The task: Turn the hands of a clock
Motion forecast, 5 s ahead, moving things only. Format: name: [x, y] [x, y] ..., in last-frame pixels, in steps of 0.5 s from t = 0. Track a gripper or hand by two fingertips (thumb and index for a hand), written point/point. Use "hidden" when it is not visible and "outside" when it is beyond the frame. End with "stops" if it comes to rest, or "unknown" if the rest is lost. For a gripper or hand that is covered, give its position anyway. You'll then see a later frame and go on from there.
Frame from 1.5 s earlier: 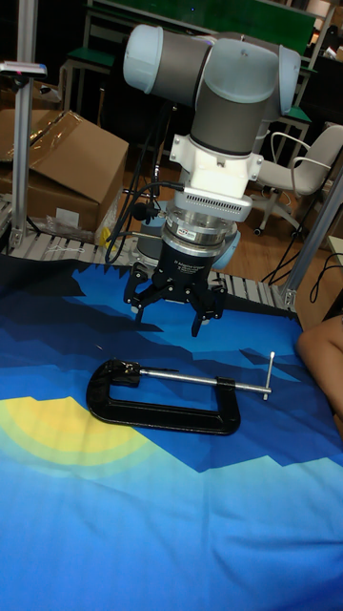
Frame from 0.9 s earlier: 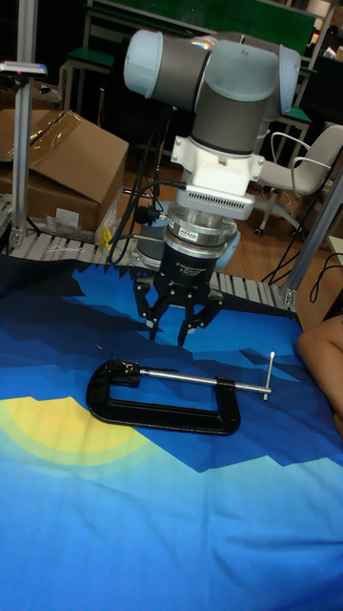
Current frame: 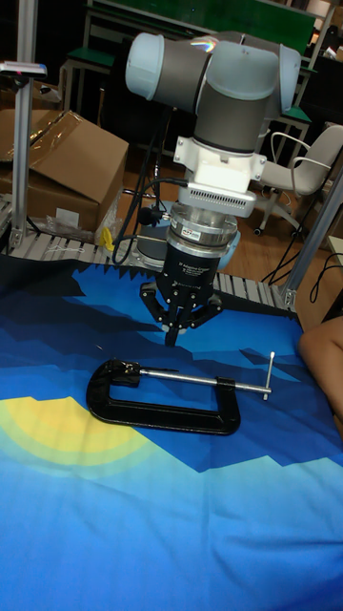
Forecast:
black C-clamp: [169, 400] [169, 401] [168, 401] [173, 422] [176, 433] [174, 437] [174, 436] [176, 427] [181, 418] [182, 417] [184, 416]
black clock mechanism: [126, 374] [125, 374] [124, 374] [127, 394] [128, 405] [126, 407] [127, 406] [130, 398] [136, 390] [137, 389] [139, 387]
black clock hand: [152, 368] [152, 369] [152, 369] [155, 388] [157, 398] [156, 401] [156, 400] [159, 392] [163, 384] [165, 383] [166, 382]
robot gripper: [168, 346]/[172, 346] [172, 341]/[176, 341] [177, 336]/[181, 336] [179, 334]/[183, 335] [180, 331]/[184, 332] [180, 325]/[184, 326] [182, 326]/[186, 326] [181, 329]/[185, 330] [181, 333]/[185, 334] [181, 352]/[185, 352] [181, 375]/[185, 375]
hand on the right: outside outside [267, 399]/[260, 389] [274, 413]/[266, 404] [279, 422]/[270, 413] [281, 427]/[271, 419] [289, 434]/[263, 435] [290, 426]/[265, 426] [293, 416]/[268, 415] [294, 411]/[272, 412] [296, 405]/[277, 409]

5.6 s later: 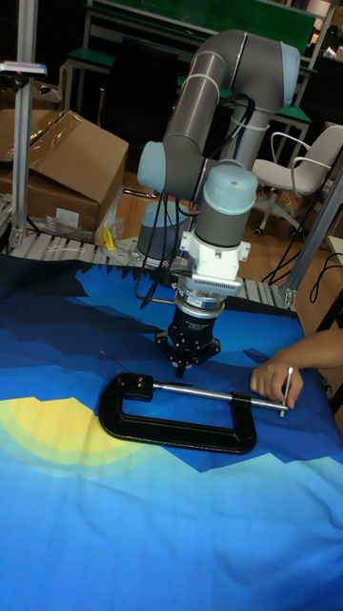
robot gripper: [177, 377]/[181, 377] [176, 379]/[180, 379] [176, 381]/[180, 381] [177, 384]/[181, 384] [177, 388]/[182, 388] [178, 387]/[182, 388] [180, 385]/[184, 386] [181, 387]/[185, 388] [180, 380]/[184, 380] [179, 379]/[183, 380] [177, 381]/[181, 382]

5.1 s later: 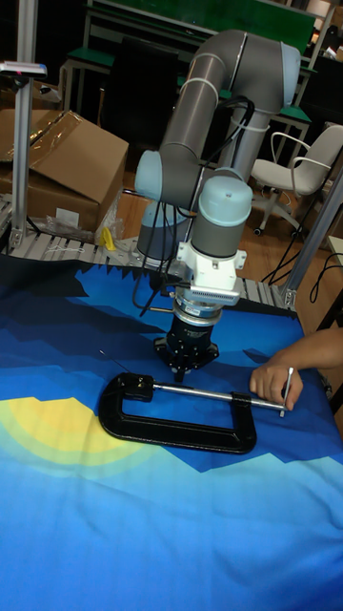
black clock hand: [167, 384] [167, 384] [167, 386] [167, 387] [167, 388] [167, 388] [167, 388] [167, 388] [166, 390] [164, 392] [160, 395]
robot gripper: [176, 382]/[181, 382] [176, 383]/[181, 384] [177, 387]/[181, 387] [177, 388]/[181, 389] [176, 387]/[181, 388] [178, 387]/[182, 388] [178, 387]/[182, 387] [177, 389]/[181, 389] [178, 395]/[183, 396] [178, 399]/[182, 400] [171, 404]/[175, 404]
hand on the left: outside outside outside outside outside outside outside outside outside [245, 406]/[235, 413] [188, 411]/[178, 416]

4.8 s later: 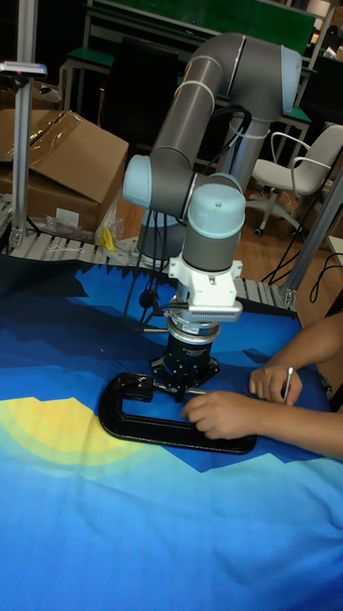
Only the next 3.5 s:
black clock hand: [162, 394] [157, 397] [152, 398] [147, 399] [142, 400] stops
robot gripper: [176, 402]/[181, 402] [167, 405]/[171, 405] [160, 406]/[165, 407] [152, 408]/[156, 408] [147, 407]/[151, 407] [142, 397]/[146, 398] [138, 375]/[142, 375] [134, 353]/[138, 353]
hand on the left: [193, 409]/[183, 415] [181, 414]/[171, 417] [170, 417]/[159, 419] [160, 418]/[148, 419] [151, 420]/[137, 420] [146, 421]/[130, 421] outside outside

